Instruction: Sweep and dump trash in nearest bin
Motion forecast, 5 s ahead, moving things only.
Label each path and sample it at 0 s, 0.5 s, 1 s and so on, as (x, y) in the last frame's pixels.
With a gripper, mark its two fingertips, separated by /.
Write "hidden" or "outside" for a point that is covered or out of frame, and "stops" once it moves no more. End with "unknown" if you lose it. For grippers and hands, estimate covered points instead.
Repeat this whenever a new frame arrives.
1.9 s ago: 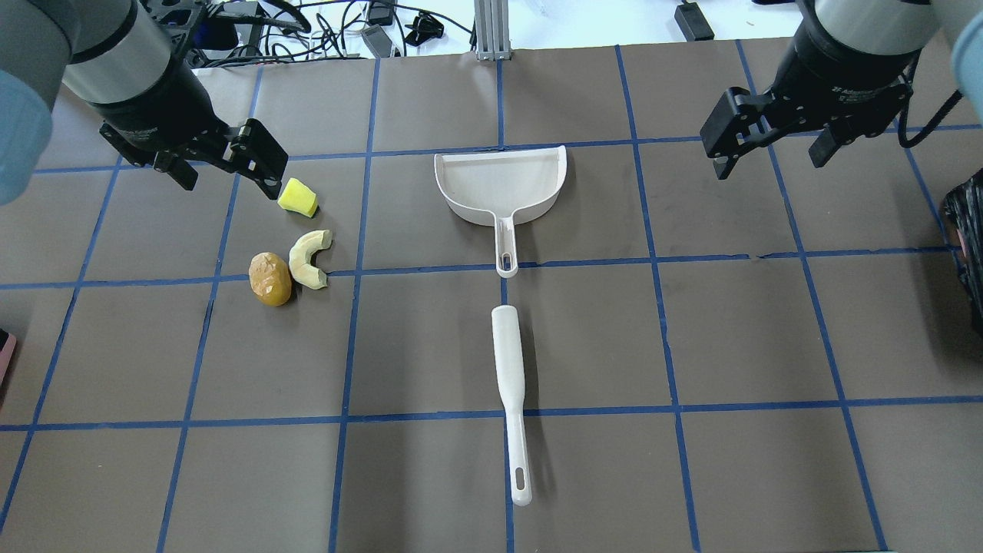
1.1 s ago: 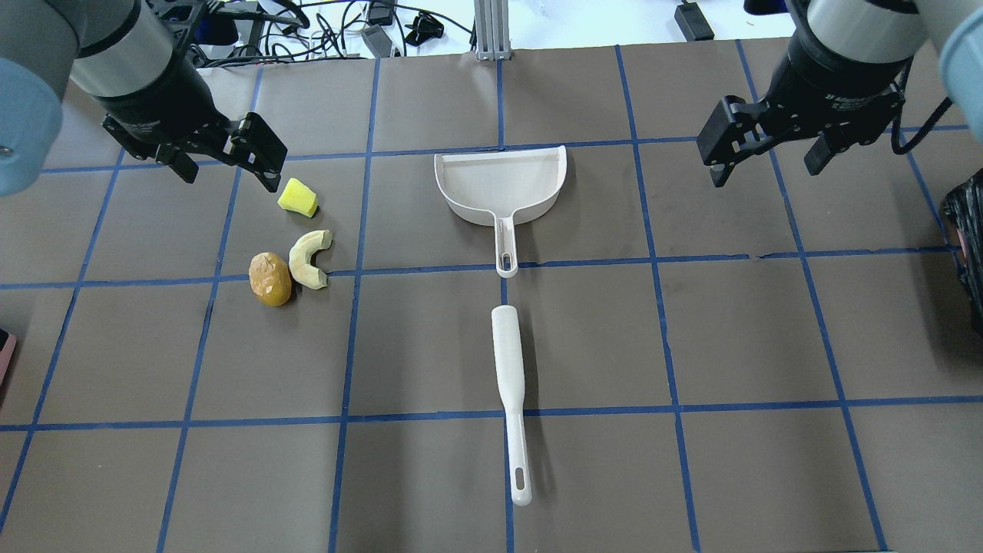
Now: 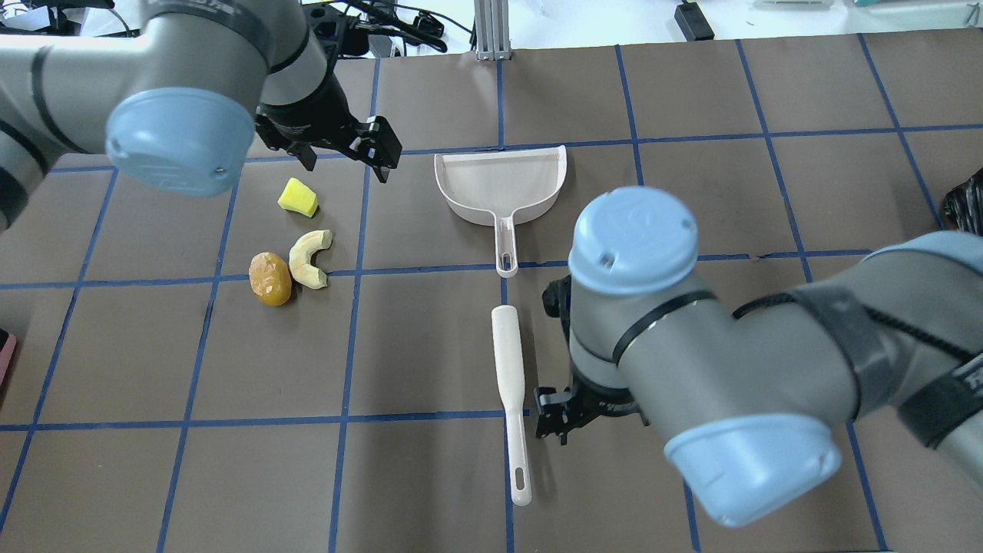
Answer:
white dustpan: (501, 194) (501, 194) (501, 194) (501, 194) (505, 193) (516, 191) (522, 188) (505, 160) (444, 107) (327, 112) (217, 155)
white hand brush: (511, 396) (511, 396) (511, 396) (511, 396) (511, 396) (511, 396) (511, 396) (511, 396) (503, 392) (512, 371) (524, 353)
robot's left gripper: (318, 168)/(385, 178) (405, 185)/(466, 191) (464, 216)/(522, 220) (487, 242)/(541, 246) (491, 251)/(535, 255) (502, 257)/(523, 259) (500, 245)/(522, 246) (460, 192)/(480, 196) (393, 151)/(413, 156) (249, 143)/(264, 154) (92, 181)/(99, 197)
robot's right gripper: (564, 435)/(639, 419) (507, 472)/(575, 455) (488, 477)/(551, 464) (486, 483)/(545, 472) (494, 488)/(542, 479) (500, 487)/(535, 480) (500, 484)/(533, 478) (504, 483)/(530, 478) (508, 477)/(528, 473) (509, 458)/(529, 456) (507, 434)/(527, 437)

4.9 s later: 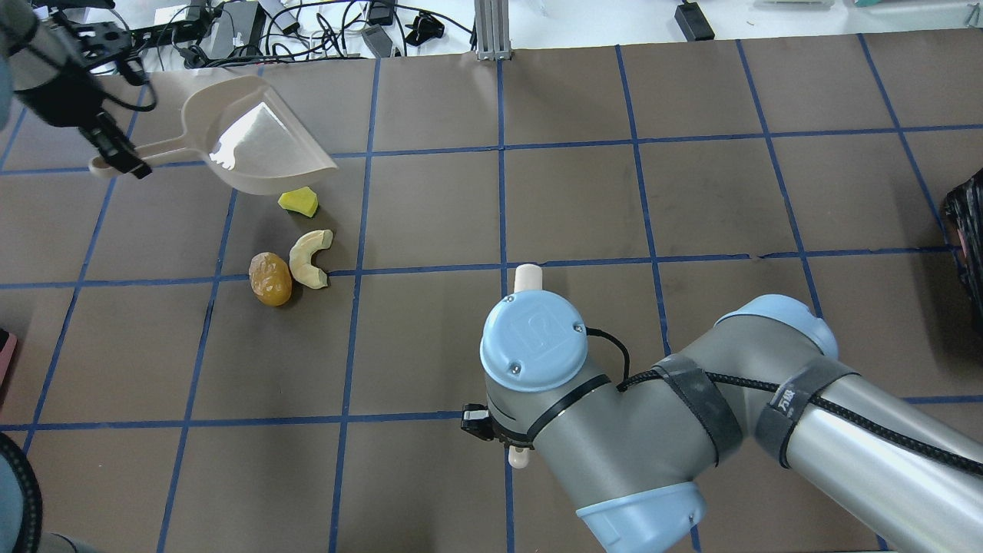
white dustpan: (240, 138) (162, 196) (131, 232) (150, 258) (162, 267) (170, 266) stops
white hand brush: (524, 356) (524, 343) (526, 331) (527, 327) (527, 326) (487, 285) (439, 286) (407, 298) hidden hidden hidden
robot's left gripper: (137, 164)/(147, 178) (20, 220)/(22, 237) (22, 238)/(19, 257) (54, 254)/(48, 272) (75, 251)/(68, 269) stops
robot's right gripper: (508, 441)/(529, 443) (504, 425)/(525, 428) (504, 412)/(524, 416) (505, 410)/(525, 413) (505, 409)/(525, 412) (467, 363)/(487, 367) (397, 354)/(414, 362) (303, 376)/(319, 386) (245, 406)/(259, 417) (225, 402)/(238, 414) (227, 400)/(240, 412)

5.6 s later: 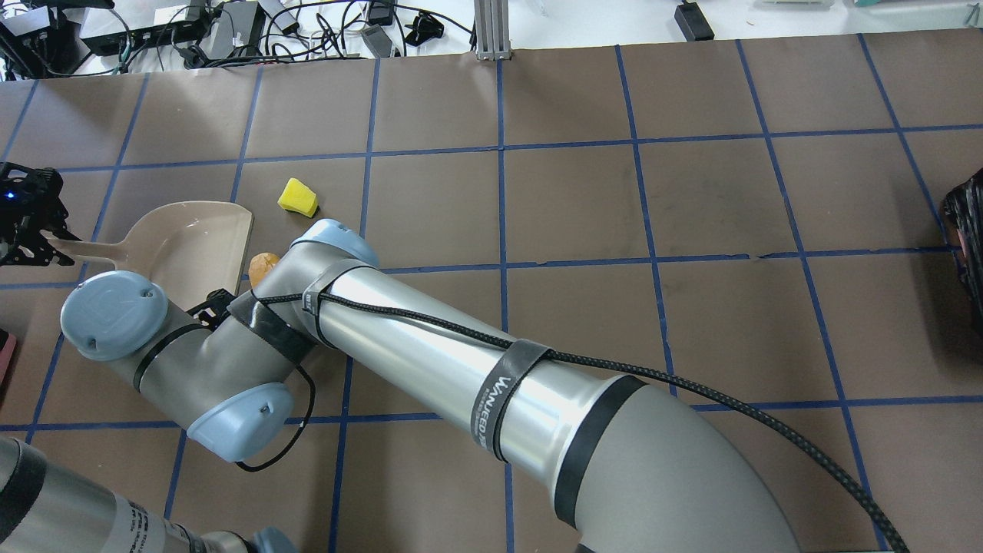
white hand brush: hidden hidden (233, 312) (211, 309) (182, 301) (214, 283) (259, 262) (287, 247) (316, 232) (317, 242) (297, 246)
orange-brown bread roll: (270, 278) (268, 278) (247, 269) (208, 257) (182, 251) hidden hidden hidden (186, 250) stops
robot's right gripper: (219, 394)/(233, 405) (216, 389)/(230, 400) (199, 389)/(215, 396) (180, 381)/(199, 383) (164, 379)/(184, 377) (193, 356)/(214, 356) (262, 317)/(280, 322) (303, 282)/(319, 288) (292, 286)/(308, 293) (279, 309)/(295, 316) (265, 314)/(281, 320)

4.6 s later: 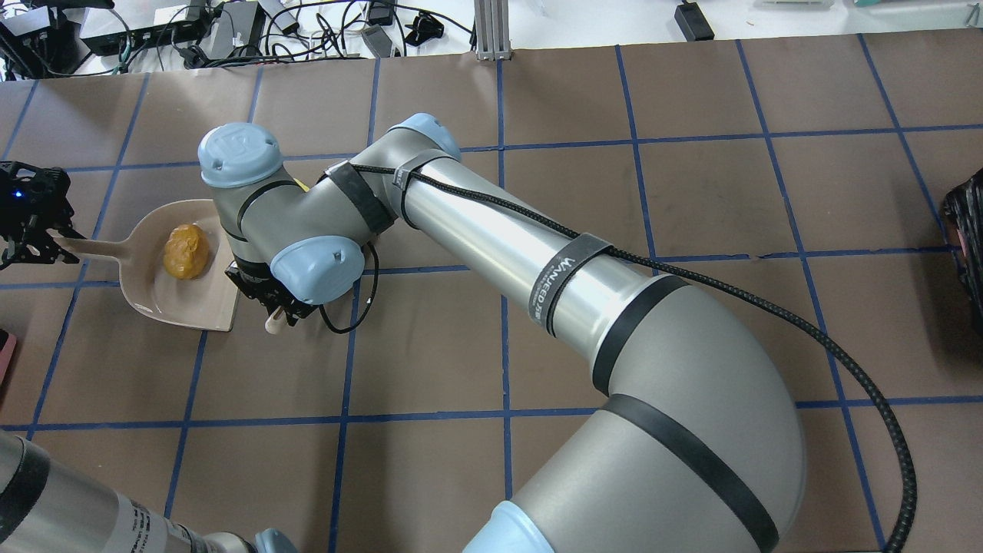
white dustpan: (175, 261) (175, 261) (175, 261) (175, 261) (175, 261) (175, 261) (175, 261) (175, 261) (181, 260) (204, 245) (204, 211)
white hand brush: (315, 246) (294, 246) (277, 248) (259, 255) (234, 268) (209, 280) (188, 290) (203, 274) (268, 232) (381, 223) (447, 269)
yellow sponge piece: (298, 197) (298, 197) (278, 193) (254, 193) (244, 204) (234, 215) (229, 223) (229, 226) hidden (254, 211) (244, 170)
pale curved banana-like piece: hidden hidden hidden hidden hidden hidden (210, 246) (203, 247) hidden (226, 236) (222, 203)
orange-brown bread roll: (186, 250) (186, 250) (186, 250) (186, 250) hidden hidden hidden hidden (171, 255) (191, 241) (188, 212)
robot's left gripper: (86, 247)/(80, 264) (86, 247)/(79, 264) (86, 247)/(80, 264) (86, 247)/(80, 264) (87, 247)/(80, 264) (87, 247)/(80, 264) (87, 247)/(80, 264) (87, 247)/(80, 264) (92, 248)/(85, 265) (119, 249)/(113, 266) (125, 228)/(123, 246)
robot's right gripper: (277, 313)/(293, 320) (261, 313)/(277, 318) (256, 314)/(273, 316) (251, 325)/(269, 323) (236, 341)/(254, 339) (212, 358)/(231, 355) (181, 370)/(201, 366) (184, 363)/(205, 360) (280, 277)/(299, 279) (385, 295)/(404, 296) (453, 358)/(473, 359)

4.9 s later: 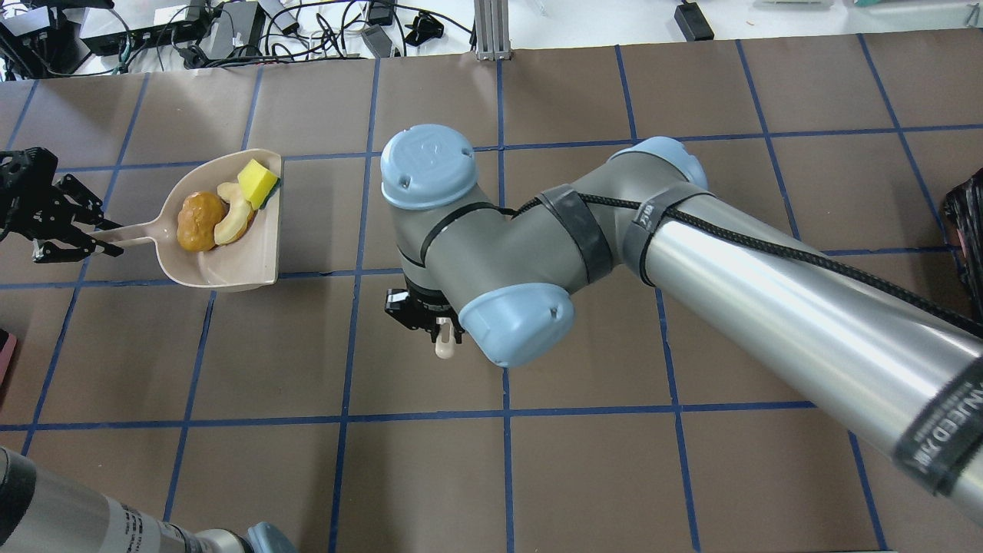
white dustpan: (214, 223) (179, 183) (141, 164) (75, 189) (13, 223) hidden hidden hidden hidden hidden hidden
white hand brush: (441, 258) (462, 297) (481, 338) (493, 367) (499, 378) stops
yellow sponge piece: (258, 183) (210, 138) (164, 117) (91, 142) (29, 158) hidden hidden hidden hidden hidden hidden
pale curved banana-like piece: (233, 214) (194, 178) (151, 160) (75, 185) (14, 203) hidden hidden hidden hidden hidden hidden
orange-brown bread roll: (198, 221) (162, 191) (119, 177) (50, 203) (0, 223) hidden hidden hidden hidden hidden hidden
robot's left gripper: (130, 238)/(126, 255) (102, 218)/(103, 235) (53, 225)/(54, 241) outside outside outside outside outside outside outside outside
robot's right gripper: (437, 337)/(456, 338) (471, 385)/(490, 386) (478, 431)/(497, 430) (487, 448)/(507, 447) (496, 460)/(516, 459) (495, 464)/(515, 463) (498, 463)/(517, 462) (499, 463)/(520, 460) (496, 464)/(524, 460) (478, 438)/(543, 429) (480, 324)/(554, 316)

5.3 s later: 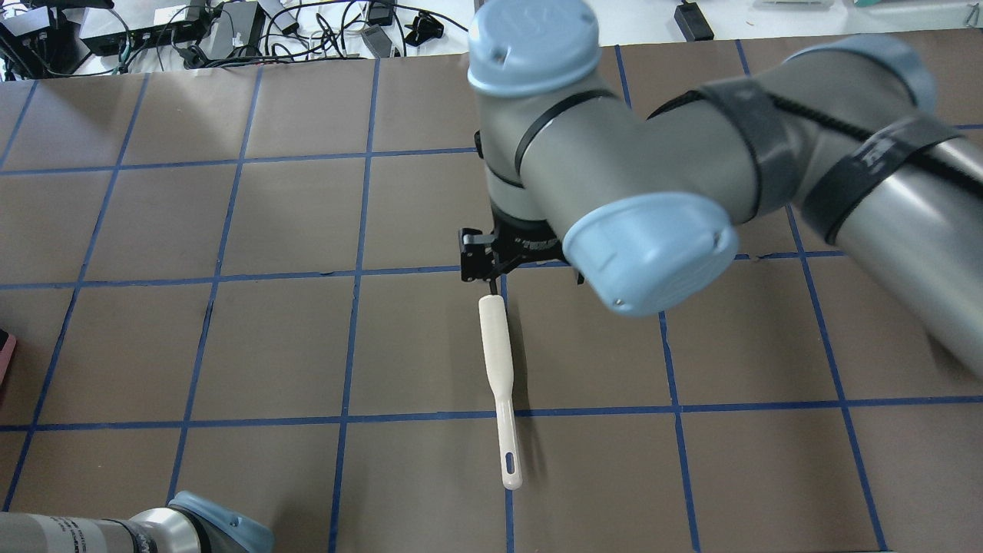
white dustpan: hidden hidden hidden (264, 95) (367, 120) (442, 144) (477, 167) (503, 185) (506, 192) stops
robot's left gripper: outside outside (13, 152)/(27, 166) (184, 143)/(205, 151) (311, 171)/(332, 176) (399, 197)/(421, 200) (449, 222)/(469, 225) (474, 240)/(494, 243) (476, 252)/(496, 256) (477, 255)/(497, 258) (488, 260)/(508, 260)
robot's right gripper: (518, 259)/(598, 249) (619, 188)/(706, 179) (657, 159)/(746, 149) (694, 135)/(783, 125) stops

